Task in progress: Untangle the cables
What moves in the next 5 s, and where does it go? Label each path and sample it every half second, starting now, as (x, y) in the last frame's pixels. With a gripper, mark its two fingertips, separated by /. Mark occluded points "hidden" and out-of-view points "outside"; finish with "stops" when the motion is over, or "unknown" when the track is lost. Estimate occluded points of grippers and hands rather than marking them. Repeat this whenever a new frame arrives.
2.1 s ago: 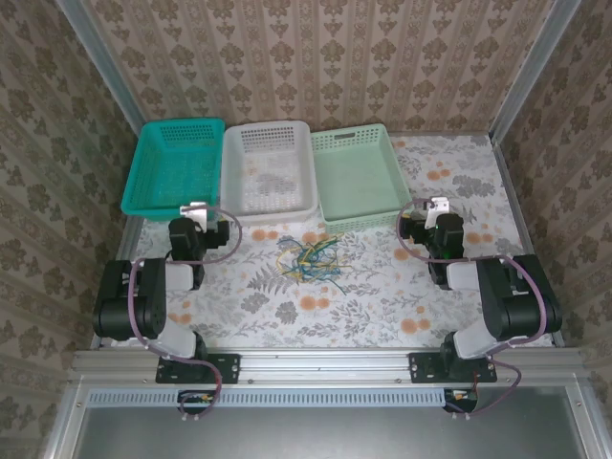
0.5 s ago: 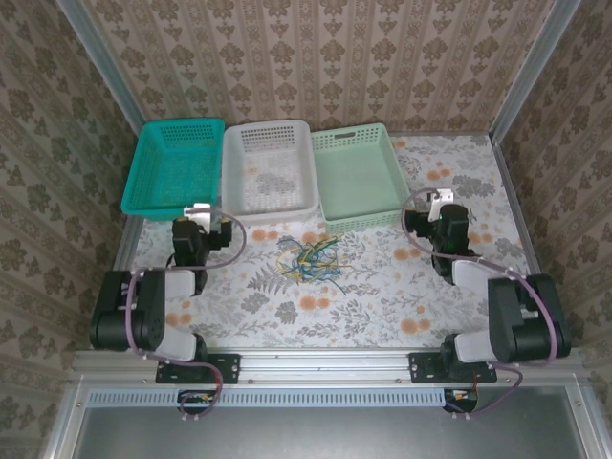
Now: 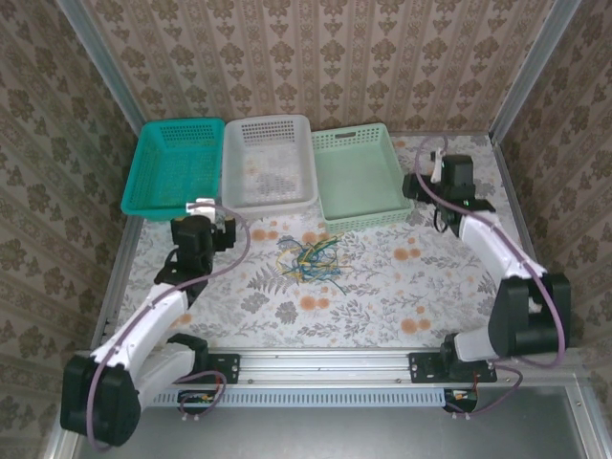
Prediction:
teal basket: (176, 167) (176, 167) (176, 167) (182, 166) (188, 166) (215, 164) (226, 164) stops
white basket: (270, 166) (270, 166) (270, 166) (274, 167) (278, 167) (303, 176) (313, 178) stops
light green basket: (360, 178) (360, 178) (361, 178) (380, 178) (399, 179) (403, 179) stops
robot's left gripper: (187, 220)/(224, 220) (167, 196)/(203, 189) (194, 185)/(223, 182) (202, 184)/(226, 183) (225, 183)/(236, 183) (259, 187)/(269, 188) (247, 186)/(278, 186) (230, 219)/(263, 221) (255, 241)/(282, 248) (280, 256)/(300, 265) (290, 255)/(303, 261)
robot's right gripper: (410, 182)/(437, 185) (401, 191)/(422, 193) (408, 197)/(419, 198) (435, 213)/(439, 214) (438, 208)/(461, 209) (419, 201)/(445, 201) (368, 228)/(393, 221) (323, 276)/(341, 265) (330, 274)/(335, 271) (331, 276)/(345, 269) (322, 268)/(340, 263)

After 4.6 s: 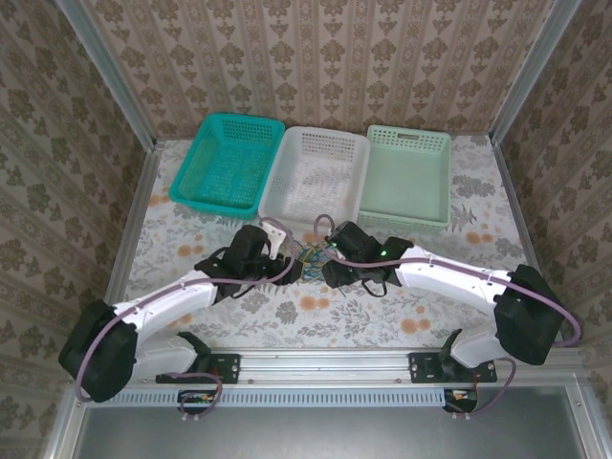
green cable: (310, 254) (311, 253) (312, 252) (314, 251) (305, 246) (300, 245) (298, 242) (297, 240) (289, 228) (273, 201) (257, 175)
yellow cable: (302, 263) (305, 267) (309, 271) (312, 274) (312, 273) (305, 272) (309, 276) (314, 281) (321, 286) (332, 290) (342, 295)
tangle of coloured cables: (316, 262) (320, 263) (325, 265) (330, 266) (331, 264) (322, 263) (327, 263) (332, 264) (337, 264) (341, 264) (346, 264)
robot's left gripper: (282, 258)/(300, 266) (294, 254)/(302, 258) (294, 248)/(294, 248) (276, 232)/(276, 232) (261, 226)/(262, 226) (259, 224)/(259, 224) (273, 220)/(273, 220) (265, 217)/(265, 218) (246, 217)/(246, 217) (235, 208)/(235, 208) (218, 187)/(219, 187)
robot's right gripper: (329, 274)/(345, 267) (319, 269)/(337, 265) (334, 273)/(334, 273) (362, 269)/(362, 269) (367, 267)/(368, 267) (349, 250)/(370, 247) (310, 260)/(330, 251) (315, 256)/(317, 255) (338, 257)/(342, 256) (340, 260)/(346, 259) (332, 254)/(344, 251)

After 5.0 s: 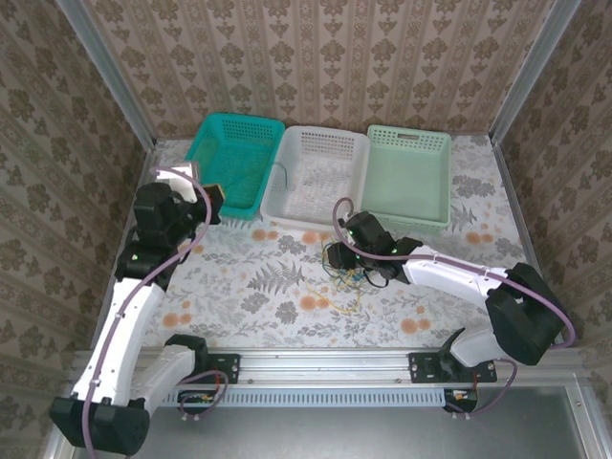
green cable: (257, 175) (287, 183) (302, 193) (305, 200) (301, 202) (296, 203) (296, 204) (299, 206) (308, 198) (311, 197) (299, 193)
robot's left gripper: (218, 187)/(219, 187) (247, 189)/(247, 189) (264, 197)/(264, 197) (268, 203)/(269, 203) (266, 212)/(267, 212) (259, 209)/(259, 209) (261, 211)/(261, 211) (263, 215)/(263, 215) (257, 214)/(257, 214) (248, 220)/(248, 220) (240, 219)/(240, 219)
robot's right gripper: (332, 254)/(344, 252) (323, 233)/(347, 230) (321, 209)/(348, 207) (318, 195)/(342, 189) (344, 183)/(350, 182) (333, 200)/(356, 191) (320, 207)/(345, 192) (312, 190)/(334, 176) (334, 175)/(336, 174) (347, 178)/(348, 178) (335, 185)/(335, 185)

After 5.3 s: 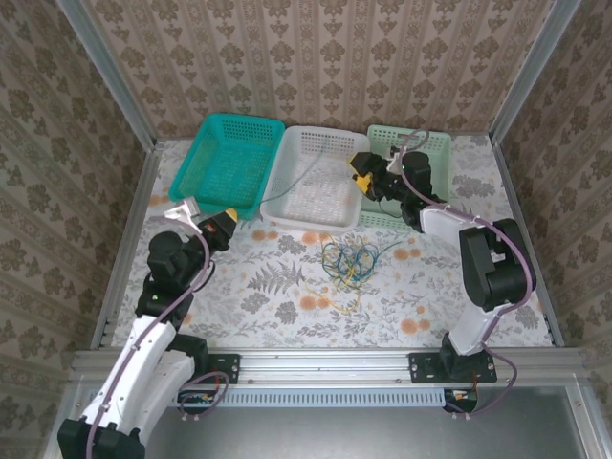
green cable: (289, 185) (299, 163) (321, 167) (332, 182) (322, 196) stops
yellow cable: (342, 295) (342, 295) (342, 295) (342, 295) (342, 295) (342, 295) (342, 295) (340, 293) (336, 289) (320, 283) (304, 271)
robot's left gripper: (232, 211)/(232, 211) (258, 183)/(258, 183) (277, 179)/(278, 179) (284, 185)/(295, 181) (276, 185)/(306, 182) (269, 254)/(292, 253) (293, 276)/(309, 275) (306, 281)/(311, 280) (306, 266)/(306, 266) (279, 256)/(280, 256) (246, 241)/(247, 241)
robot's right gripper: (347, 162)/(353, 177) (358, 184)/(376, 195) (375, 211)/(395, 219) (378, 216)/(399, 224) (360, 232)/(383, 233) (344, 257)/(367, 253) (345, 256)/(368, 252) (346, 256)/(370, 252) (342, 268)/(365, 261) (353, 272)/(358, 271) (353, 266)/(363, 265)

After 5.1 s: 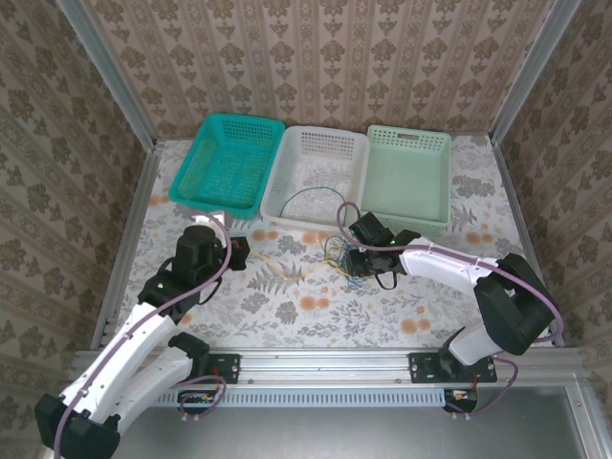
yellow cable: (300, 268) (295, 260) (291, 252) (290, 246) (291, 243) (272, 217) (240, 177) (222, 159) (232, 154) (231, 166) (237, 168)
robot's left gripper: (245, 240)/(245, 240) (241, 225)/(241, 225) (239, 210)/(239, 210) (239, 191)/(240, 191) (247, 186)/(248, 187) (243, 148)/(244, 148) (197, 108)/(197, 108) (189, 85)/(189, 85) (194, 94)/(194, 94) (201, 104)/(202, 104) (207, 124)/(215, 124)
robot's right gripper: (353, 266)/(363, 265) (352, 266)/(365, 264) (350, 265)/(376, 263) (362, 257)/(389, 256) (347, 249)/(372, 242) (338, 252)/(364, 244) (342, 249)/(368, 241) (345, 250)/(371, 243) (347, 252)/(373, 245) stops

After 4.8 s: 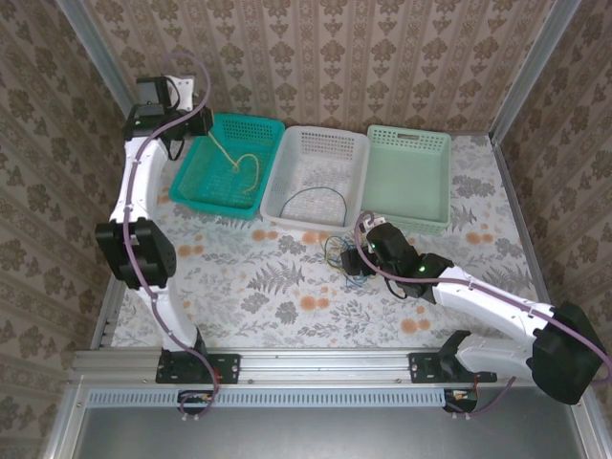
tangle of coloured cables: (350, 261) (350, 261) (350, 261) (349, 261) (346, 262) (341, 266) (338, 266) (336, 264) (339, 262) (335, 258) (332, 256)
robot's left gripper: (207, 118)/(210, 118) (202, 131)/(224, 131) (233, 138)/(266, 146) (250, 192)/(277, 199) (262, 210)/(284, 214) (285, 226)/(300, 231) (302, 232)/(313, 236) (308, 230)/(315, 233) (309, 228)/(309, 228) (305, 221)/(305, 221) (305, 229)/(305, 229)
robot's right gripper: (347, 255)/(373, 247) (350, 257)/(377, 249) (354, 262)/(377, 256) (352, 268)/(371, 262) (359, 264)/(360, 263) (353, 267)/(354, 266) (352, 266)/(353, 265) (350, 265)/(351, 264) (348, 271)/(364, 261) (347, 272)/(370, 259) (336, 263)/(356, 252)

